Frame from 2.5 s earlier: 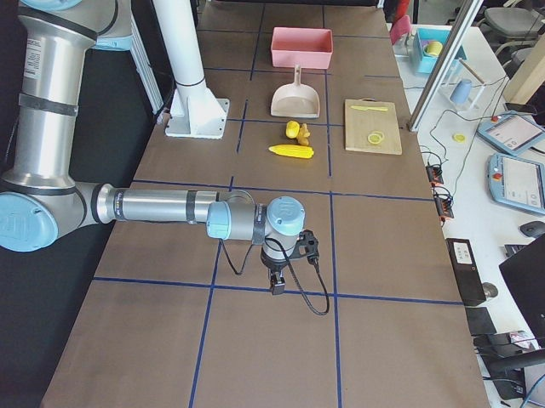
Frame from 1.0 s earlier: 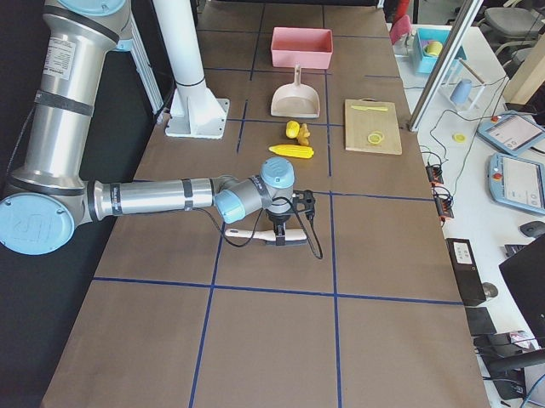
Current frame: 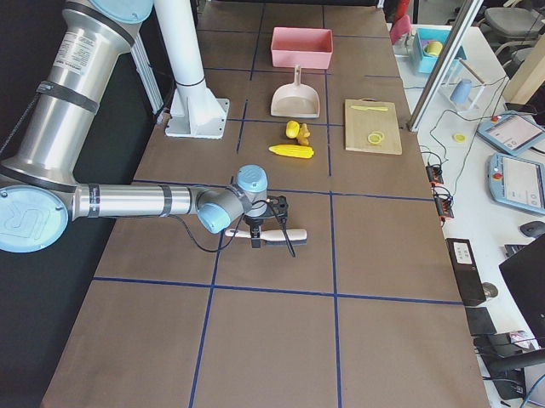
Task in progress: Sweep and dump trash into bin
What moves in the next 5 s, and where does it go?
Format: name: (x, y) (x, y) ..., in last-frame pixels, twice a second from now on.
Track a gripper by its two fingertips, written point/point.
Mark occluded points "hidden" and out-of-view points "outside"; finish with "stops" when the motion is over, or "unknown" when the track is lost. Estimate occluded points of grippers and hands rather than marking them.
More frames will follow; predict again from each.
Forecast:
robot's left gripper: outside/(294, 1) outside/(294, 1) outside/(294, 1) outside/(295, 1) outside/(302, 2) outside/(307, 2) outside/(314, 6) (328, 15)/(316, 21) (329, 34)/(313, 37) (319, 52)/(302, 53) (306, 67)/(288, 66)
robot's right gripper: (254, 223)/(255, 245) (250, 227)/(252, 247) (250, 236)/(251, 242) stops

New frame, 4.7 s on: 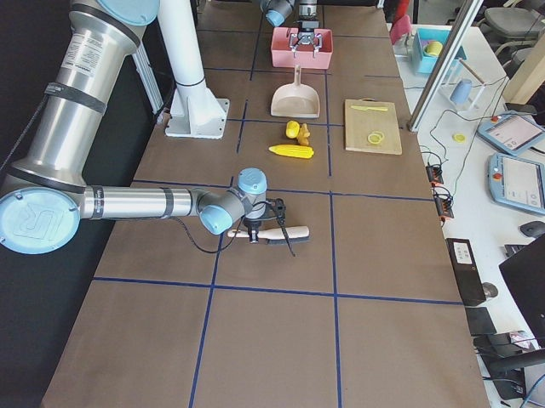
beige dustpan: (295, 98) (295, 98) (295, 98) (295, 98) (295, 98) (295, 98) (297, 97) (299, 94) (302, 92) (308, 90) (304, 94)
robot's left gripper: (313, 59)/(295, 59) (304, 69)/(287, 67) (306, 72)/(289, 71) (305, 76)/(288, 75) (303, 80)/(286, 79) (302, 83)/(286, 81) (301, 84)/(287, 83) (297, 85)/(291, 84) (304, 79)/(298, 79) (308, 77)/(302, 77) (304, 79)/(298, 79)

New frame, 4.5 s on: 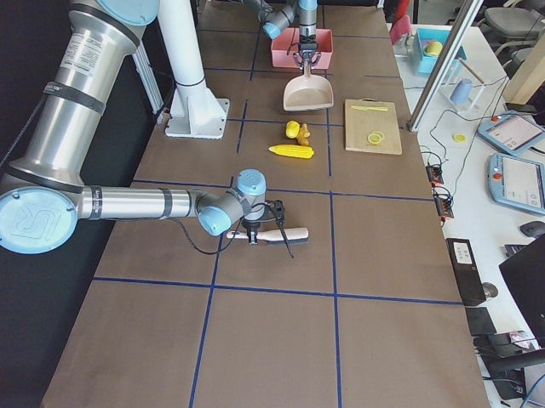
beige hand brush with dark bristles: (274, 235) (274, 235) (275, 234) (276, 233) (277, 231) (285, 213) (289, 190) (285, 175) (281, 160) (280, 149) (282, 143)
beige dustpan: (308, 90) (304, 95) (301, 98) stops
yellow corn cob: (292, 151) (292, 151) (292, 151) (292, 151) (292, 151) (292, 151) (292, 151) (292, 150) (292, 149) (293, 146) (294, 140)
robot's left gripper: (308, 77)/(302, 77) (304, 80)/(298, 80) (300, 84)/(294, 84) stops
robot's right gripper: (252, 236)/(252, 242) (252, 236)/(252, 242) (252, 236)/(252, 242) (252, 235)/(252, 241) (253, 234)/(253, 240) (264, 213)/(263, 218) (271, 181)/(270, 186) (267, 162)/(266, 167) (262, 154)/(261, 158) (261, 147)/(260, 151) (263, 140)/(262, 144)

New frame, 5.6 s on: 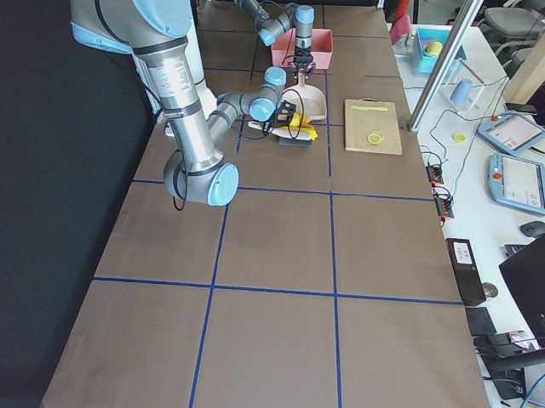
beige hand brush with dark bristles: (286, 134) (286, 130) (286, 127) (286, 125) (287, 123) (287, 120) (287, 117) (289, 111) (291, 106) (290, 102) (289, 101)
yellow corn cob: (295, 133) (296, 130) (297, 127) (297, 125) (298, 123) (298, 122) (299, 120) (302, 116) (304, 112) stops
small yellow oval toy food: (295, 121) (295, 118) (295, 115) (294, 114) (294, 113) (294, 111) (294, 109) (293, 104) (292, 99) stops
tan ginger root: (305, 122) (305, 119) (305, 117) (306, 116) (306, 115) (307, 113) (308, 111) (308, 107) (307, 103) stops
robot's right gripper: (267, 132)/(265, 136) (266, 127)/(265, 131) (266, 122)/(265, 126) (267, 120)/(266, 124) (267, 118)/(266, 122) (268, 115)/(266, 119) (270, 112)/(269, 116) (271, 108)/(270, 112) (272, 104)/(271, 108) (270, 101)/(270, 105) (270, 100)/(269, 104)

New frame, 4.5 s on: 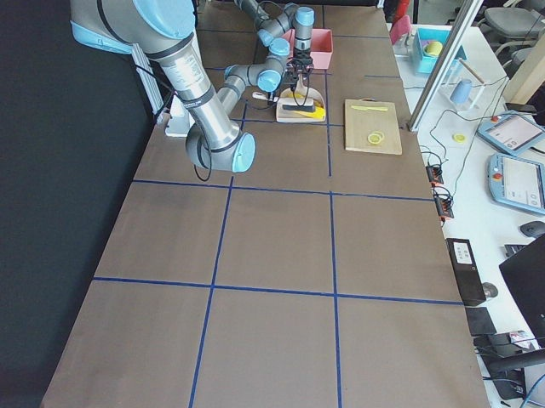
beige hand brush with dark bristles: (290, 102) (289, 101) (288, 99) (288, 98) (287, 99) (285, 109) (282, 122) (281, 128) stops
beige dustpan: (301, 103) (301, 103) (301, 103) (301, 103) (301, 103) (301, 103) (300, 102) (305, 89) (312, 72) (320, 55) (321, 44)
yellow corn cob: (304, 111) (304, 111) (303, 111) (303, 110) (303, 110) (303, 110) (303, 109) (308, 96) (316, 78) (324, 59) (325, 50)
small yellow oval toy food: (291, 99) (291, 99) (291, 99) (290, 99) (290, 99) (291, 99) (294, 98) (299, 86) (305, 70) (310, 53) (313, 43)
tan ginger root: (307, 102) (308, 102) (308, 102) (308, 102) (308, 102) (309, 102) (310, 101) (314, 89) (319, 72) (325, 55) (327, 45)
robot's left gripper: (299, 86)/(293, 86) (299, 86)/(293, 86) (299, 86)/(293, 86) (299, 87)/(293, 86) (299, 87)/(293, 87) (299, 87)/(293, 86) (299, 86)/(293, 86) (298, 81)/(292, 81) (301, 71)/(295, 70) (312, 51)/(306, 51) (324, 35)/(317, 35)
robot's right gripper: (270, 101)/(270, 105) (270, 99)/(269, 103) (269, 98)/(268, 102) (268, 95)/(267, 100) (269, 97)/(268, 101) (264, 110)/(263, 114) (261, 125)/(261, 129) (261, 129)/(261, 133) stops

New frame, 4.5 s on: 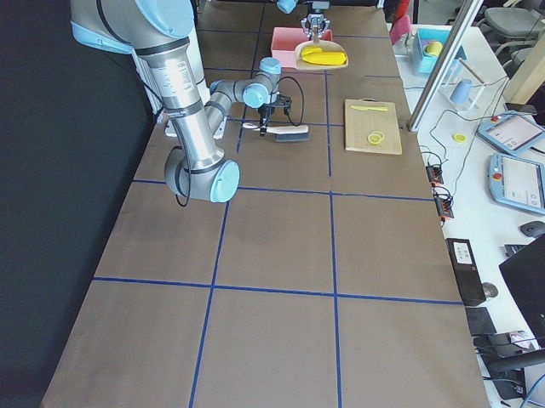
beige dustpan: (320, 54) (321, 44) (322, 34) (322, 26) (320, 23) (317, 20) (316, 19) (317, 18) (316, 16) stops
yellow corn cob: (324, 58) (325, 49) (326, 40) (325, 33) (322, 31) (319, 28) (314, 33) (308, 45) (305, 47) (302, 50) (300, 53)
small yellow oval toy food: (311, 52) (313, 42) (316, 33) (317, 25) (315, 22) (312, 19) (311, 18) (312, 18) hidden hidden hidden
tan ginger root: (325, 54) (327, 44) (329, 34) (330, 27) (328, 24) (326, 21) (325, 20) (327, 20) hidden hidden hidden
robot's left gripper: (313, 50)/(307, 50) (324, 35)/(318, 35) (329, 24)/(323, 24) (327, 17)/(321, 17) (321, 14)/(315, 14) (318, 9)/(312, 9) (318, 8)/(313, 8) (321, 5)/(315, 5) outside stops

